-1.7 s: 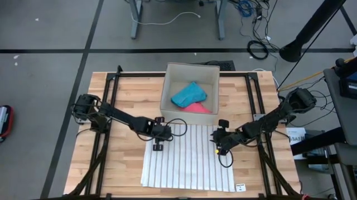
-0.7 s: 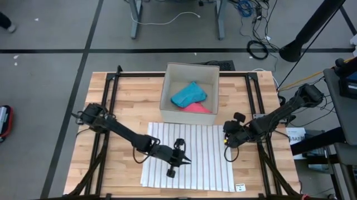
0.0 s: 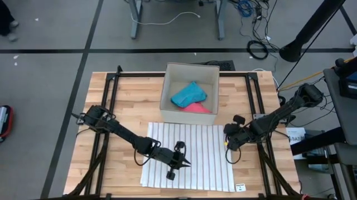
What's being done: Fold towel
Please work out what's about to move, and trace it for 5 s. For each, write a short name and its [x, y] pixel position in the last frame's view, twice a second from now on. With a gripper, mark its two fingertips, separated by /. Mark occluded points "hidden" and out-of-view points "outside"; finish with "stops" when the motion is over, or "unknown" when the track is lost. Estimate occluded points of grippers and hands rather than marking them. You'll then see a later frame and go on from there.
white striped towel: [188, 157] [188, 157] [188, 157] [188, 157] [188, 157] [186, 156] [184, 155] [181, 154] stops
robot's left gripper: [191, 164]/[190, 166] [189, 161]/[188, 163] [191, 159]/[191, 162] [192, 159]/[192, 162] [194, 163]/[193, 166] [195, 165]/[194, 167] [199, 162]/[198, 165] [200, 155]/[199, 162] [198, 148]/[198, 156] [198, 151]/[198, 155] [197, 159]/[197, 160]
robot's right gripper: [226, 135]/[227, 131] [224, 153]/[224, 149] [229, 172]/[228, 168] [232, 191]/[227, 182] [231, 189]/[228, 182] [228, 181]/[228, 181] [217, 168]/[217, 168] [206, 155]/[206, 155] [201, 153]/[201, 153] [201, 153]/[201, 153] [208, 154]/[207, 148]

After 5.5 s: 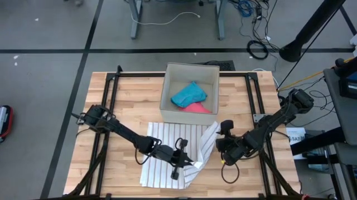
robot's left gripper: [196, 164]/[196, 164] [194, 172]/[194, 172] [192, 173]/[192, 173] [193, 173]/[193, 173] [191, 175]/[191, 176] [191, 177]/[191, 178] stops
robot's right gripper: [217, 140]/[217, 132] [214, 136]/[214, 130] [213, 137]/[212, 132] [214, 135]/[214, 135] [213, 134]/[213, 134] [217, 133]/[217, 132] [217, 135]/[217, 134] [216, 136]/[215, 134] [215, 136]/[215, 134] [215, 136]/[215, 133] [215, 140]/[214, 135]

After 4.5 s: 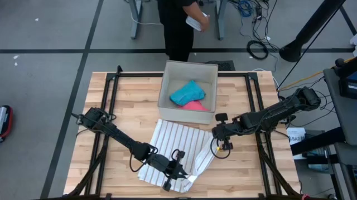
robot's left gripper: [190, 178]/[190, 178] [190, 178]/[190, 179] [190, 178]/[190, 178] [190, 179]/[189, 179] [188, 181]/[188, 181] [188, 180]/[188, 180] [187, 182]/[187, 182] [187, 184]/[186, 184] [185, 186]/[185, 186] [184, 182]/[184, 182] [182, 184]/[182, 184]
robot's right gripper: [215, 136]/[215, 133] [215, 140]/[214, 135] [214, 138]/[214, 137] [213, 139]/[212, 137] [212, 142]/[209, 137] [216, 139]/[216, 139] [217, 135]/[217, 135] [218, 137]/[217, 134] [211, 146]/[208, 140] [210, 150]/[208, 145] [211, 146]/[210, 146]

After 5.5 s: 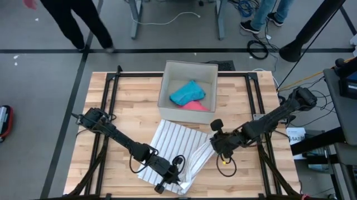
white striped towel: [177, 156] [173, 156] [172, 156] [170, 156] [169, 156] [168, 156] [167, 157] [166, 158] [170, 157] stops
robot's left gripper: [182, 185]/[181, 185] [180, 181]/[180, 181] [170, 179]/[170, 179] [161, 180]/[161, 180] [157, 176]/[157, 176] [155, 173]/[155, 175] [149, 178]/[150, 184] [138, 179]/[139, 184] [139, 168]/[140, 174] [160, 159]/[161, 165] [168, 156]/[169, 162]
robot's right gripper: [211, 139]/[211, 139] [197, 135]/[197, 135] [186, 132]/[186, 132] [176, 128]/[176, 128] [172, 128]/[171, 125] [179, 138]/[176, 131] [188, 152]/[184, 146] [193, 152]/[189, 146] [197, 151]/[193, 145] [192, 156]/[188, 149] [189, 158]/[185, 152]

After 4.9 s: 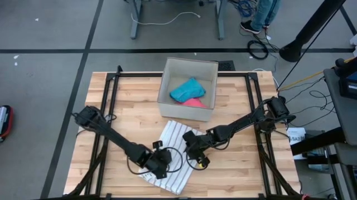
white striped towel: [171, 157] [169, 154] [170, 154] [172, 152] [173, 151] [173, 151] [173, 151] [176, 153] [180, 158] [180, 156] [180, 154]
robot's left gripper: [169, 157]/[170, 162] [164, 153]/[165, 159] [167, 152]/[168, 158] [170, 147]/[171, 153] [179, 143]/[180, 148] [180, 142]/[181, 147] [179, 142]/[180, 147] [176, 142]/[177, 147] [179, 150]/[179, 156] [179, 152]/[178, 158] [181, 173]/[176, 182]
robot's right gripper: [188, 159]/[184, 152] [194, 156]/[191, 150] [199, 153]/[196, 146] [194, 177]/[189, 171] [192, 182]/[187, 176] [184, 186]/[179, 181] [180, 178]/[179, 178] [189, 182]/[188, 182] [201, 176]/[201, 176] [202, 163]/[202, 163] [200, 157]/[200, 157]

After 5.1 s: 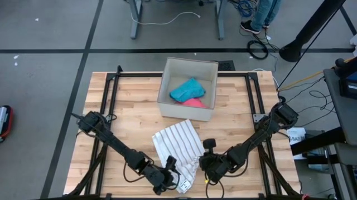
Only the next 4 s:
white striped towel: [180, 154] [179, 153] [179, 154] [181, 154] [182, 150] [184, 147] stops
robot's left gripper: [181, 174]/[176, 184] [181, 180]/[175, 189] [182, 177]/[178, 183] [185, 185]/[185, 185] [186, 179]/[186, 179] [173, 156]/[174, 156] [172, 148]/[174, 150] [173, 148]/[176, 152] [177, 157]/[180, 161]
robot's right gripper: [200, 157]/[200, 157] [199, 156]/[199, 156] [198, 156]/[198, 156] [203, 160]/[203, 160] [207, 158]/[207, 158] [201, 138]/[201, 138] [198, 131]/[198, 123] [201, 144]/[200, 135] [196, 137]/[195, 130]

